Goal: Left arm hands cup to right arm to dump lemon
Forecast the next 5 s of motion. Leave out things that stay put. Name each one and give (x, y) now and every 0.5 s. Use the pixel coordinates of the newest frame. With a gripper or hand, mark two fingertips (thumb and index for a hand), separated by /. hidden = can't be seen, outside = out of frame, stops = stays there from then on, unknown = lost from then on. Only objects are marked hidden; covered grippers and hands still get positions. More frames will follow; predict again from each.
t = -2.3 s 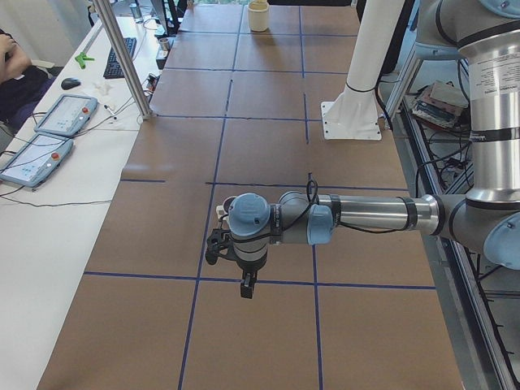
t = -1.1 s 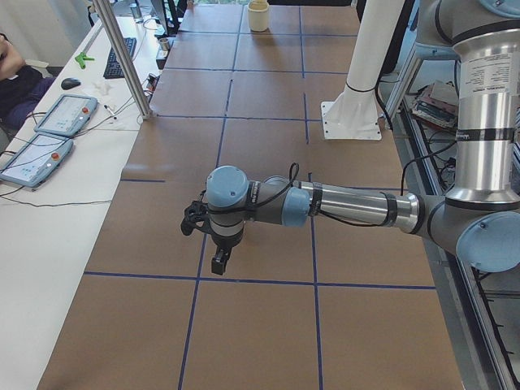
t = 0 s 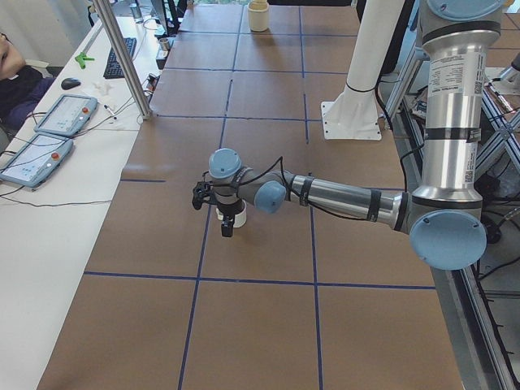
white cup with handle: (234, 212) (234, 212) (234, 211) (233, 210) (232, 202) (227, 174) (221, 146) (217, 126) (215, 116) (212, 107) (217, 93)
robot's left gripper: (229, 235)/(234, 212) (233, 230)/(235, 209) (233, 227)/(234, 208) (233, 218)/(233, 215) (232, 203)/(232, 202) (220, 165)/(220, 164) (219, 143)/(219, 142) (217, 129)/(218, 128) (213, 120)/(213, 119) (211, 106)/(211, 105) (217, 88)/(217, 87)
robot's right gripper: (272, 0)/outside (272, 0)/outside (272, 0)/outside (272, 0)/outside outside outside (247, 9)/(240, 3) (232, 35)/(226, 27) (226, 66)/(222, 57) (235, 85)/(231, 75) (248, 94)/(243, 82)

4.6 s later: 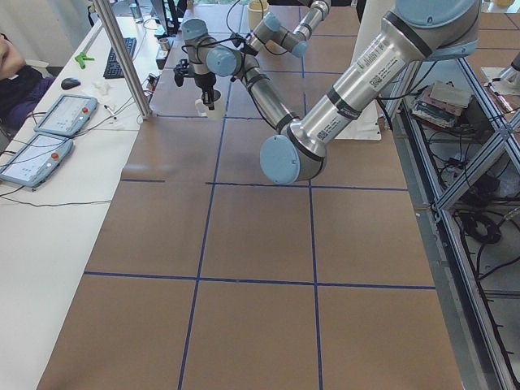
white cup with handle: (212, 106) (218, 91) (224, 77) (228, 78) (232, 79) (236, 78) (239, 78) stops
person's hand: (3, 47)/(2, 41) (3, 47)/(2, 41) (3, 47)/(2, 41) (4, 47)/(3, 40) (4, 47)/(4, 40) (8, 49)/(10, 43) (14, 51)/(19, 46) stops
robot's left gripper: (210, 104)/(211, 103) (218, 86)/(218, 85) (224, 82)/(224, 81) (228, 83)/(228, 82) (232, 84)/(232, 83) (236, 83)/(236, 82) (238, 83)/(238, 82) (241, 81)/(241, 81) (242, 81)/(242, 80) (243, 81)/(243, 80) (243, 84)/(245, 73)
robot's right gripper: (237, 87)/(233, 76) (249, 94)/(244, 83) (254, 94)/(249, 82) (252, 92)/(247, 80) (246, 88)/(241, 75) stops

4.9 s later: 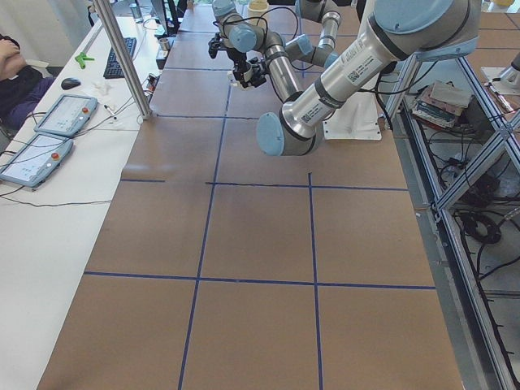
white cup with handle: (241, 76) (241, 75) (241, 74) (242, 65) (247, 51) (254, 36) (261, 22) (257, 12) (255, 4) (256, 2) hidden
person's hand: (14, 51)/(19, 46) (13, 50)/(17, 46) (12, 50)/(16, 45) (6, 48)/(8, 42) (5, 47)/(6, 41) (8, 49)/(11, 43) (11, 50)/(15, 46) stops
robot's left gripper: (243, 83)/(245, 76) (240, 82)/(242, 66) (230, 96)/(232, 80) (217, 129)/(220, 112) (210, 151)/(214, 133) stops
robot's right gripper: (243, 86)/(239, 75) (243, 87)/(240, 75) (244, 87)/(240, 76) (242, 84)/(240, 73) (249, 59)/(248, 50) (259, 40)/(257, 36) (262, 30)/(261, 29) (255, 17)/(255, 17) (252, 4)/(255, 11) outside/(254, 5) outside/(250, 3)

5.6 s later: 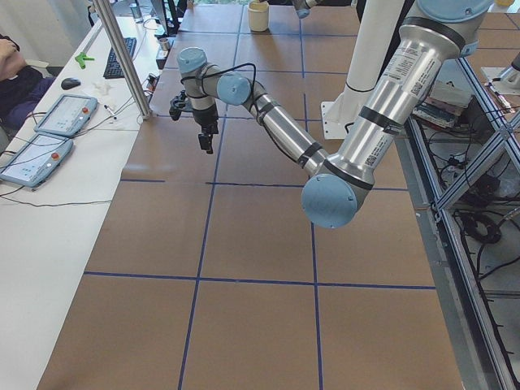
robot's right gripper: outside outside outside outside outside outside/(259, 2) outside/(260, 4) outside/(260, 2) outside (242, 8)/(241, 6) (226, 20)/(224, 16)

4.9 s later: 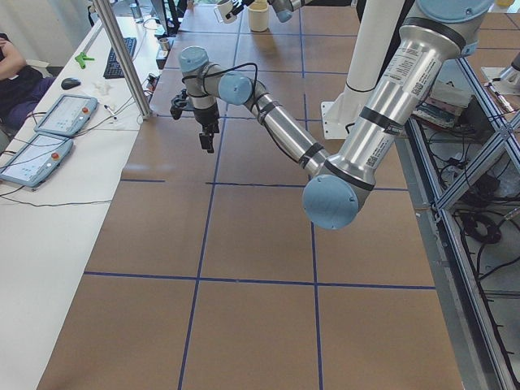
white cup with handle: (225, 11) (218, 24) (214, 39) (216, 58) (220, 71) (224, 83) (227, 93) stops
person's hand: outside outside outside outside outside outside outside outside (32, 78)/(37, 82) (46, 81)/(53, 81) (50, 80)/(58, 81)
robot's left gripper: (211, 153)/(216, 135) (212, 151)/(216, 133) (213, 146)/(216, 128) (216, 136)/(217, 119) (219, 120)/(219, 104) (222, 105)/(220, 90) (227, 98)/(225, 83) (229, 96)/(226, 82) (227, 99)/(224, 86) (229, 100)/(227, 87) (231, 101)/(229, 89)
robot's right gripper: (231, 17)/(229, 12) (218, 34)/(217, 27) (214, 52)/(213, 43) (218, 72)/(216, 60) (222, 87)/(221, 76) (228, 98)/(227, 86) (226, 104)/(225, 91) stops

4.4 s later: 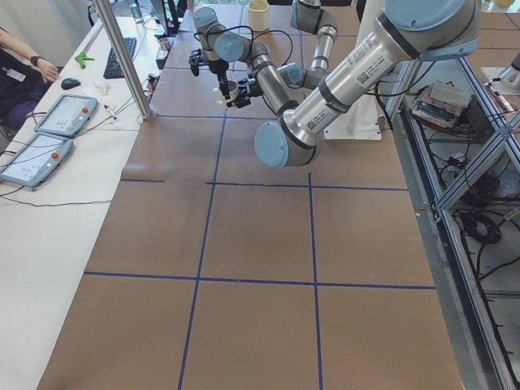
white cup with handle: (227, 94) (227, 94) (227, 94) (227, 94) (227, 94) (228, 94) (228, 95) (227, 95) (226, 94) (214, 116) (208, 141)
robot's left gripper: (229, 100)/(227, 87) (231, 101)/(229, 89) (231, 100)/(230, 92) (231, 100)/(230, 94) (231, 99)/(230, 95) (230, 98)/(230, 97) (230, 98)/(230, 97) (230, 97)/(230, 96) (229, 96)/(228, 95) (213, 114)/(213, 113) (205, 146)/(206, 145)
robot's right gripper: (227, 105)/(227, 93) (228, 105)/(227, 93) (228, 105)/(227, 92) (228, 105)/(227, 92) (228, 105)/(227, 93) (229, 105)/(228, 92) (231, 107)/(230, 93) (238, 111)/(236, 97) (241, 113)/(239, 98) (235, 109)/(233, 96) (222, 104)/(220, 92)

